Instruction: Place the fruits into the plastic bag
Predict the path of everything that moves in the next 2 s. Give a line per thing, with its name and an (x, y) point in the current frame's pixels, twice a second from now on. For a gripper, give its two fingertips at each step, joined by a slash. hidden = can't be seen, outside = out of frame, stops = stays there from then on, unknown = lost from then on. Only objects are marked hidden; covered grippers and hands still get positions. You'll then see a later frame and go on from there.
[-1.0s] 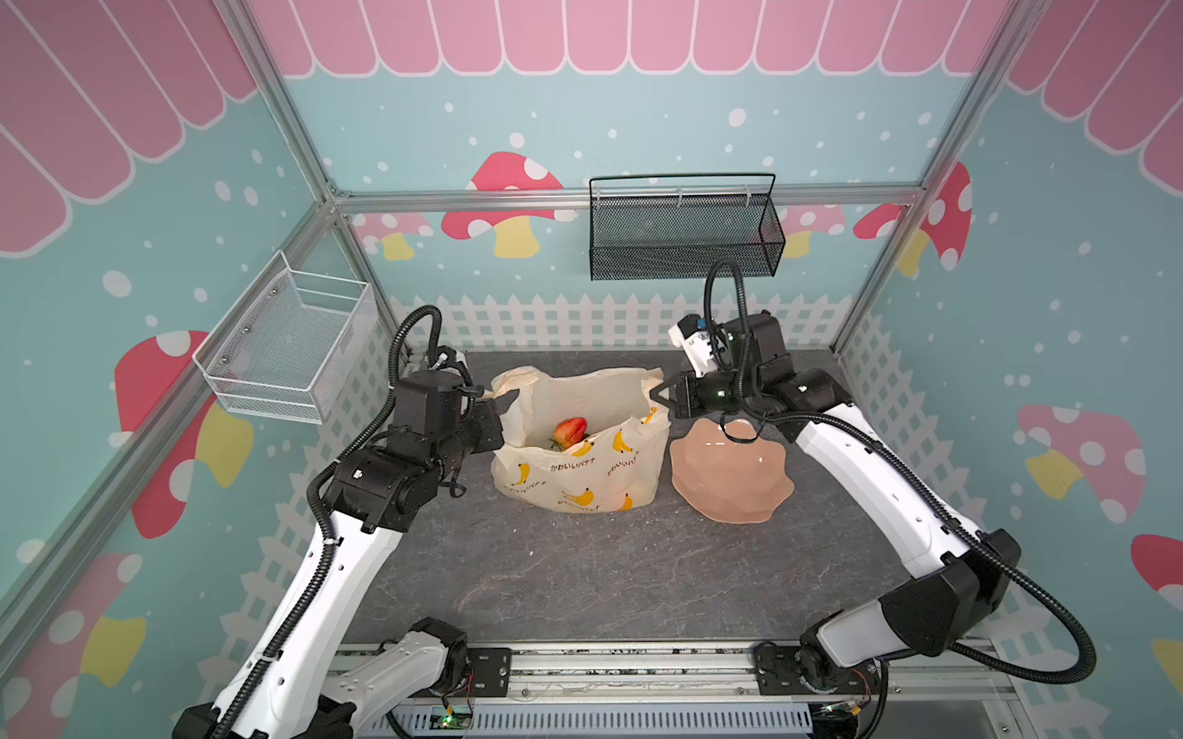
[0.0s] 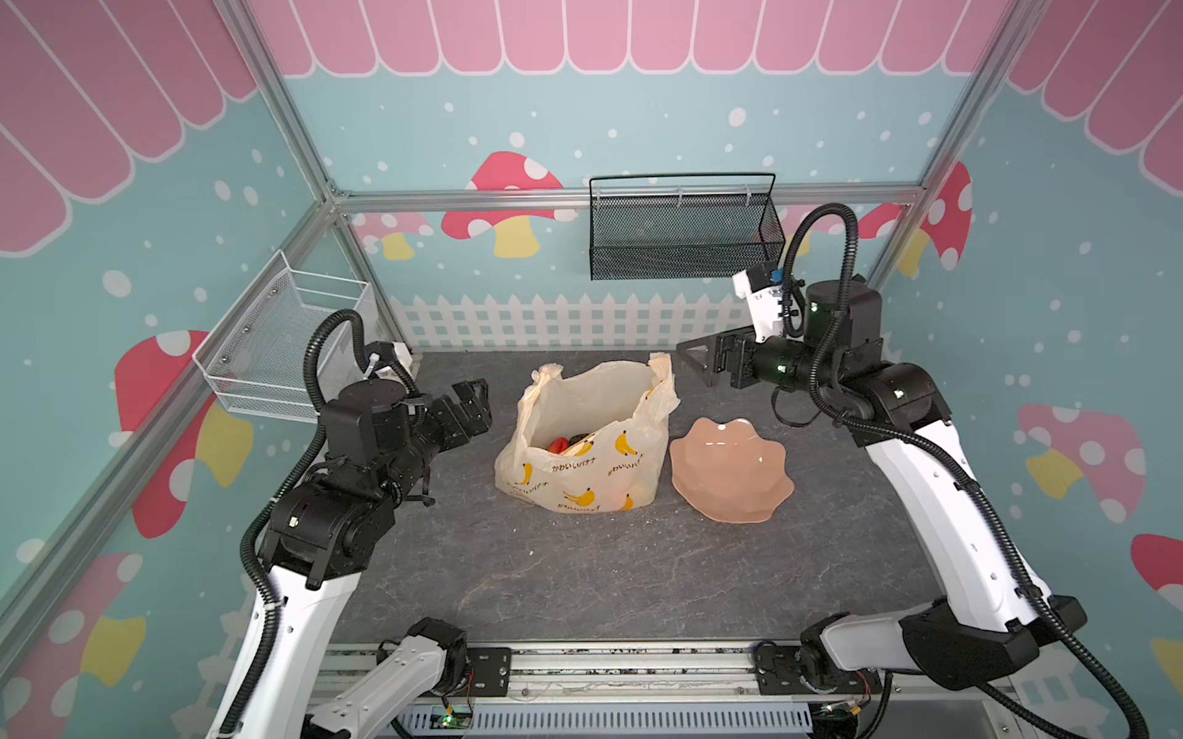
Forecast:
robot's left gripper: (429, 403)/(483, 384) (419, 430)/(469, 409) (436, 482)/(482, 472) (458, 447)/(501, 445) (458, 437)/(501, 434)
robot's right gripper: (680, 348)/(720, 338) (757, 380)/(803, 385) (784, 456)/(831, 462) (771, 458)/(818, 458) (769, 445)/(817, 445)

